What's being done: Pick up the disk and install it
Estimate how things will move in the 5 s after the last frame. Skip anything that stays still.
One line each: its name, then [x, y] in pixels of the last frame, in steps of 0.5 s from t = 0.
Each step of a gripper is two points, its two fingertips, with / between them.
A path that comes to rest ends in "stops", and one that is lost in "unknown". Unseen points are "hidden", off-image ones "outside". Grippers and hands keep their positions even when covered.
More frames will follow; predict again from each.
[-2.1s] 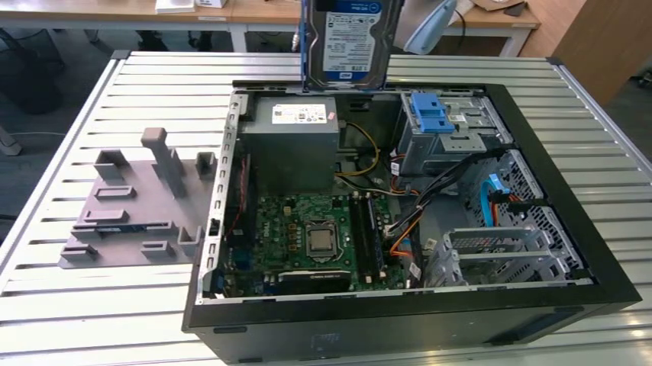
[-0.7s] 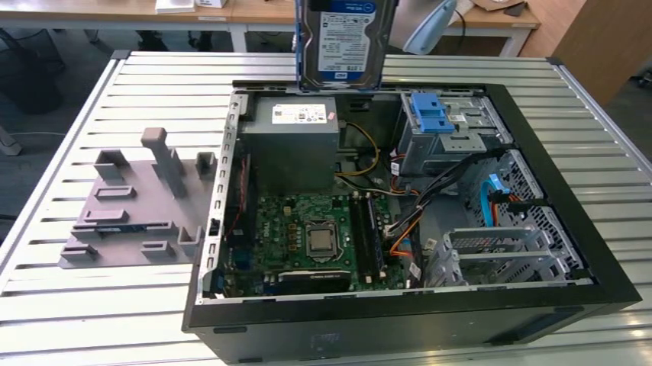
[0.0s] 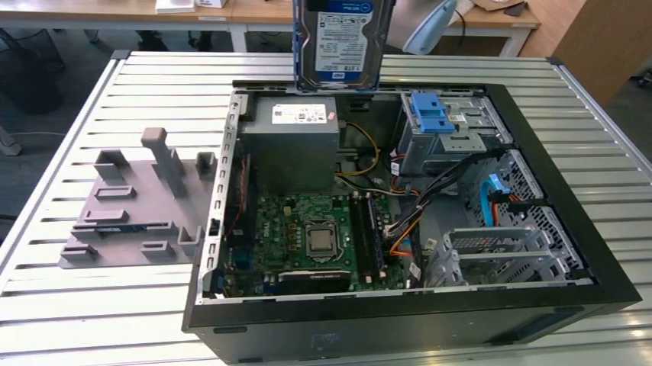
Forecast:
hard disk in blue caddy: [341, 35] [339, 35] [337, 35] [335, 35] [334, 35] [332, 35] stops
gripper: outside/[314, 11] outside/[312, 11] outside/[310, 11] outside/[308, 11] outside/[305, 11] outside/[303, 11] stops

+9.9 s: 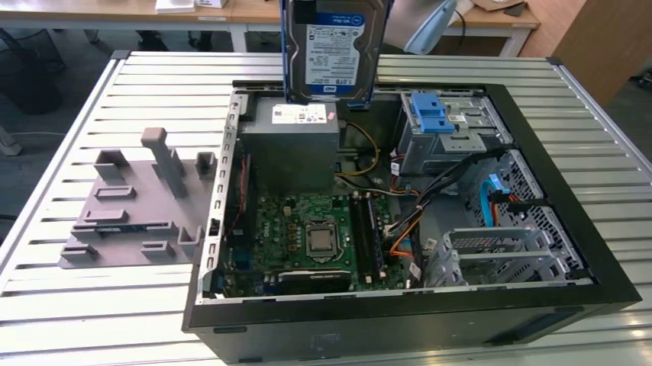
hard disk in blue caddy: [333, 47] [334, 49] [334, 51] [334, 54] [334, 56] [335, 58] [335, 61] [335, 62] stops
gripper: [302, 11]/[303, 24] [303, 13]/[303, 26] [303, 15]/[303, 29] [303, 17]/[303, 31] [303, 20]/[303, 34] [303, 22]/[304, 36] [303, 24]/[304, 39] [304, 27]/[304, 41] stops

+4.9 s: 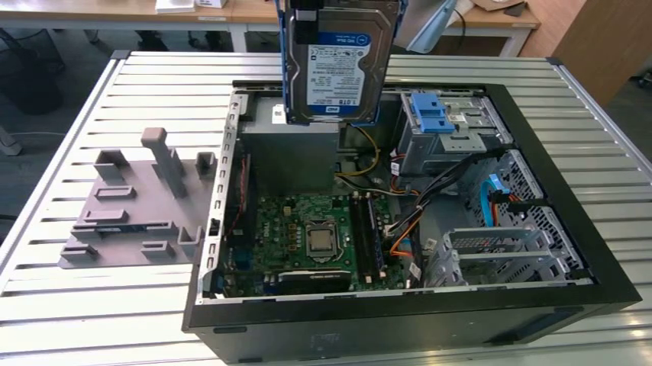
hard disk in blue caddy: [337, 66] [340, 68] [342, 70] [344, 72] [346, 73] [349, 76] [351, 80] [353, 84] [358, 89] [369, 91] [382, 94]
gripper: [304, 29]/[305, 44] [305, 30]/[306, 46] [306, 36]/[306, 52] [306, 39]/[307, 55] [313, 40]/[314, 56] [317, 41]/[318, 57] [318, 45]/[319, 61] [318, 50]/[320, 68] [322, 55]/[324, 73] [339, 56]/[342, 74] [349, 59]/[352, 77]

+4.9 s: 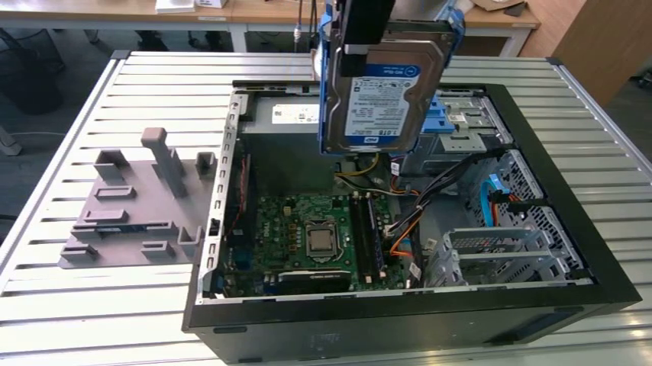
hard disk in blue caddy: [381, 93] [385, 100] [390, 107] [393, 116] [400, 124] [413, 129] [432, 132] [437, 143] [443, 153] [452, 160] [460, 167]
gripper: [348, 58]/[351, 76] [351, 66]/[354, 85] [353, 74]/[357, 94] [356, 84]/[360, 105] [362, 92]/[366, 114] [381, 95]/[387, 117] [395, 99]/[402, 121] [400, 110]/[406, 134] [405, 123]/[412, 148] [417, 130]/[425, 155] [424, 139]/[433, 164]

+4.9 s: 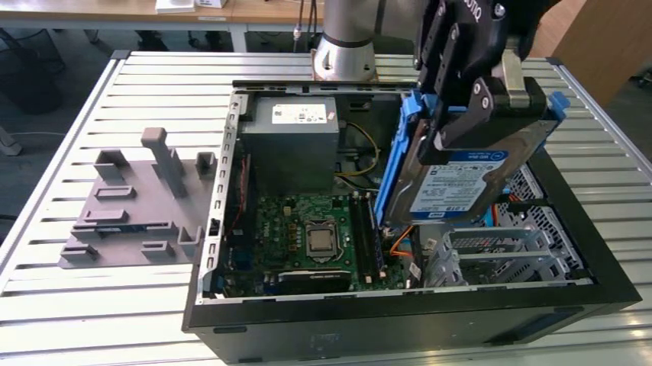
hard disk in blue caddy: [458, 166] [469, 173] [479, 180] [487, 185] [494, 187] [502, 187] [517, 188] [526, 189] [533, 189] [537, 191] [537, 195]
gripper: [423, 137]/[431, 162] [431, 146]/[440, 172] [444, 151]/[454, 177] [456, 155]/[466, 181] [460, 155]/[470, 181] [470, 156]/[481, 182] [491, 157]/[503, 182] [501, 158]/[513, 183] [507, 159]/[520, 184] [512, 161]/[525, 186] [515, 164]/[528, 189]

